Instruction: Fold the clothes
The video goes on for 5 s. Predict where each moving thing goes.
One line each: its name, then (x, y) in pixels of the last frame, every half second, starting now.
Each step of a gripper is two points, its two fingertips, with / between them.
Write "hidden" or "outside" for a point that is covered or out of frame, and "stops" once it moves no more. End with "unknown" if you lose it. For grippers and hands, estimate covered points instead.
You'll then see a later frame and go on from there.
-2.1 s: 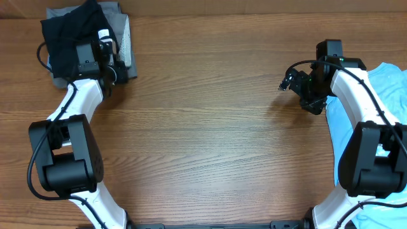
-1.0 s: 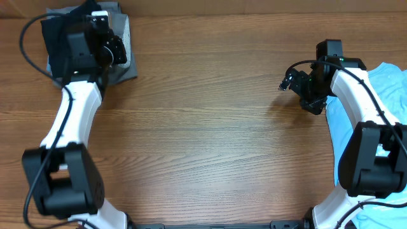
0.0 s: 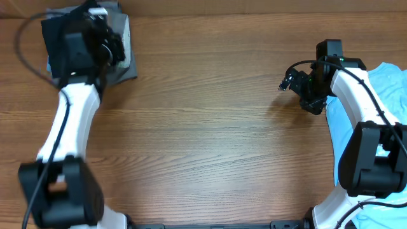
robot's left gripper: (108, 32)/(108, 32) (67, 54)/(67, 54) (62, 73)/(62, 73) (83, 40)/(84, 39) (106, 60)/(108, 59) outside (90, 13)/(94, 11) (87, 4)/(91, 3) (69, 10)/(69, 10) (68, 34)/(70, 33) outside

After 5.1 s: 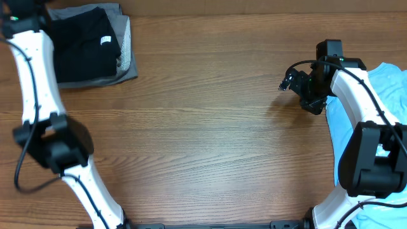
robot's left gripper: outside outside (50, 3)/outside stops
robot's right gripper: (280, 90)/(303, 107) (277, 90)/(299, 108) (281, 78)/(305, 95) (311, 98)/(342, 115) (319, 113)/(351, 130) (325, 118)/(360, 136) (300, 131)/(330, 138) (286, 133)/(313, 135) (285, 130)/(315, 125) stops

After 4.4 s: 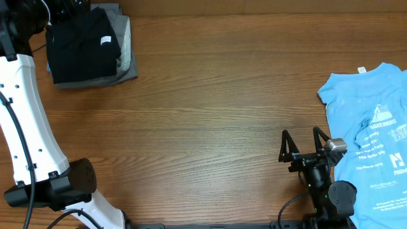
robot's left gripper: (52, 2)/outside (52, 2)/outside (52, 2)/outside (66, 11)/outside (97, 91)/(136, 88) (96, 147)/(134, 144) (109, 125)/(144, 127) (105, 127)/(140, 129) (103, 137)/(136, 133) stops

